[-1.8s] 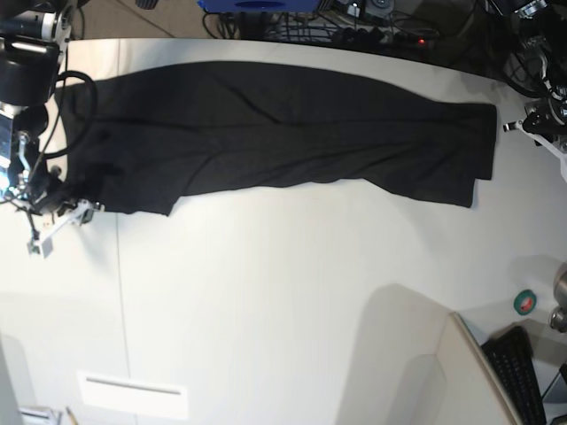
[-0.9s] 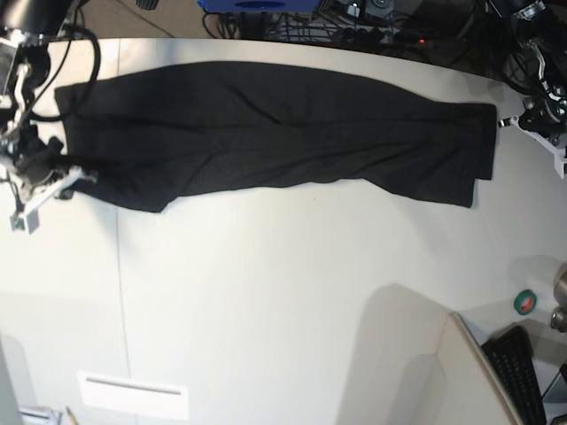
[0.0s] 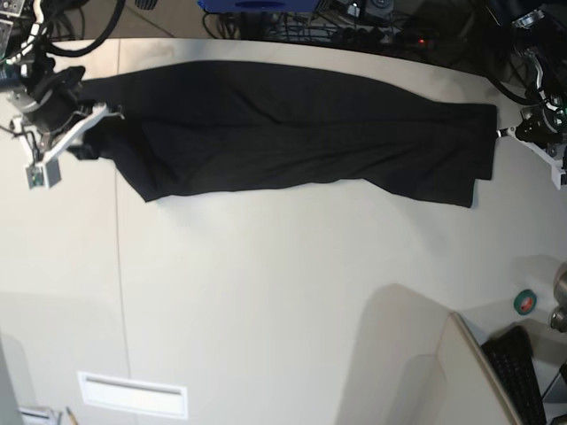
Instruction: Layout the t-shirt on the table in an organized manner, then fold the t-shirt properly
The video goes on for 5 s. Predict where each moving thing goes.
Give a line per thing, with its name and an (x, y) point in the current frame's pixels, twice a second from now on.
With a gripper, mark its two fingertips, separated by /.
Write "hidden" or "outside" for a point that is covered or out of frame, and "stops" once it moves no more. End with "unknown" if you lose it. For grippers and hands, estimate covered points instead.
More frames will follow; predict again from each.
robot's right gripper: (92, 162)/(91, 162) (80, 202)/(80, 202) (101, 147)/(101, 147) (104, 218)/(79, 218) (121, 196)/(96, 197) (136, 184)/(115, 187) (123, 177)/(123, 178) (138, 163)/(138, 163) (162, 125)/(162, 125) (87, 150)/(87, 151) (106, 118)/(106, 118)

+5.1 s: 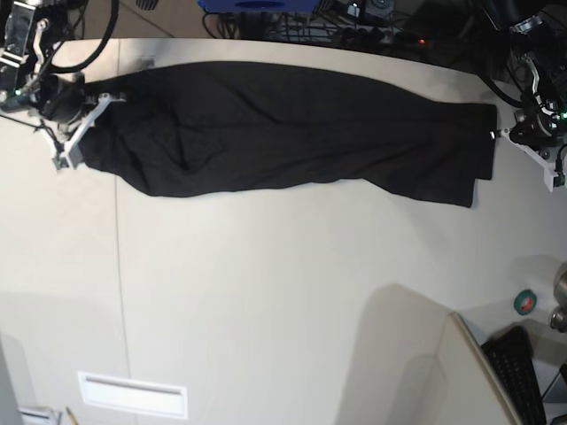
black t-shirt: (271, 134) (268, 135) (268, 135) (268, 135) (264, 140) (245, 160) (230, 177) (230, 177) (250, 174) (285, 171) (268, 171)
robot's left gripper: (524, 143)/(524, 143) (525, 141)/(525, 141) (524, 140)/(524, 140) (488, 156)/(488, 156) (454, 155)/(453, 155) (418, 209)/(418, 209) (486, 203)/(450, 209) (442, 193)/(402, 202) (452, 185)/(450, 186) (481, 187)/(478, 187) (343, 173)/(339, 171)
robot's right gripper: (105, 126)/(104, 126) (74, 187)/(74, 187) (62, 197)/(61, 197) (80, 183)/(80, 183) (92, 179)/(92, 179) (51, 199)/(51, 199) (58, 214)/(58, 214) (67, 208)/(67, 208) (67, 202)/(66, 202) (68, 196)/(68, 196) (72, 196)/(71, 196)

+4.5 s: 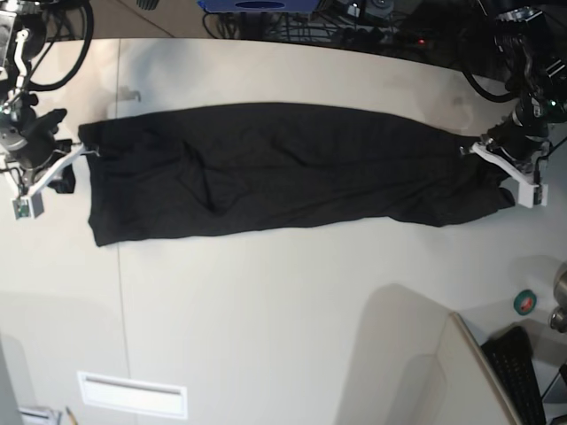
black t-shirt: (285, 171) (268, 171) (251, 171) (241, 171) stops
robot's left gripper: (481, 187)/(478, 187) (343, 173)/(339, 171) (309, 180)/(305, 178) (310, 181)/(294, 170) (288, 180)/(264, 159) (347, 165)/(346, 165) (284, 222)/(284, 222) (428, 173)/(428, 173) (433, 157)/(433, 157) (398, 173)/(397, 173) (380, 181)/(379, 181)
robot's right gripper: (68, 196)/(68, 196) (72, 196)/(71, 196) (71, 196)/(70, 196) (71, 196)/(70, 196) (70, 196)/(70, 196) (73, 196)/(73, 196) (73, 196)/(72, 196) (102, 195)/(76, 193) (91, 205)/(70, 197) (126, 193)/(107, 185) (135, 179)/(114, 175)

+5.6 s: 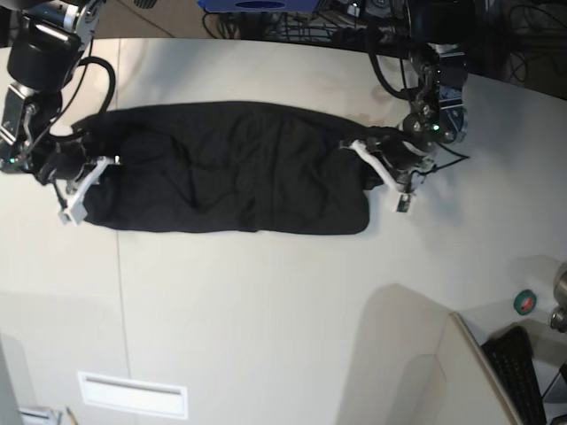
black t-shirt: (228, 168) (202, 169) (230, 166) (247, 169) (249, 168) (250, 167) (258, 164) (264, 162) stops
robot's left gripper: (356, 184)/(356, 184) (296, 175)/(296, 175) (294, 164)/(294, 164) (300, 164)/(300, 164) (302, 157)/(302, 157) (440, 129)/(440, 129) (479, 129)/(479, 129) (468, 132)/(468, 132) (405, 152)/(368, 161) (321, 166)/(284, 172) (298, 177)/(293, 175)
robot's right gripper: (120, 178)/(116, 178) (114, 202)/(110, 203) (213, 192)/(208, 194) (282, 192)/(277, 193) (284, 187)/(279, 188) (297, 176)/(269, 180) (317, 188)/(288, 199) (259, 170)/(259, 170) (208, 180)/(207, 180) (163, 181)/(163, 181) (133, 187)/(133, 187)

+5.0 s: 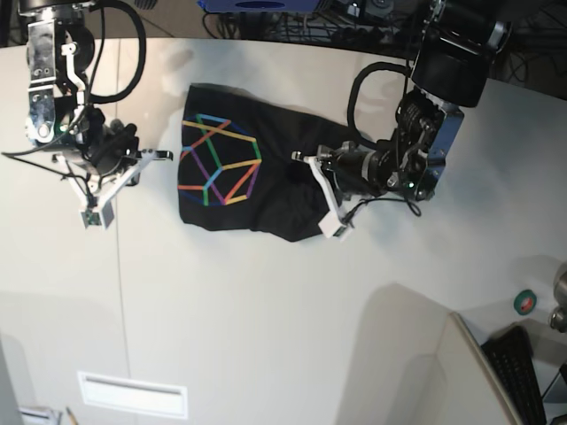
black t-shirt: (264, 163) (256, 151) (245, 155) (241, 158) (238, 157) stops
robot's left gripper: (298, 177)/(293, 175) (276, 197)/(275, 190) (241, 195)/(241, 188) (241, 210)/(242, 190) (224, 280)/(207, 227) (276, 127)/(276, 127) (269, 99)/(269, 99) (334, 86)/(334, 85) outside outside outside
robot's right gripper: (133, 187)/(133, 187) (118, 170)/(118, 170) (105, 157)/(104, 157) (105, 154)/(105, 154) (143, 152)/(143, 152) (212, 123)/(212, 123) (201, 106)/(201, 106) (161, 62)/(161, 62) outside outside outside

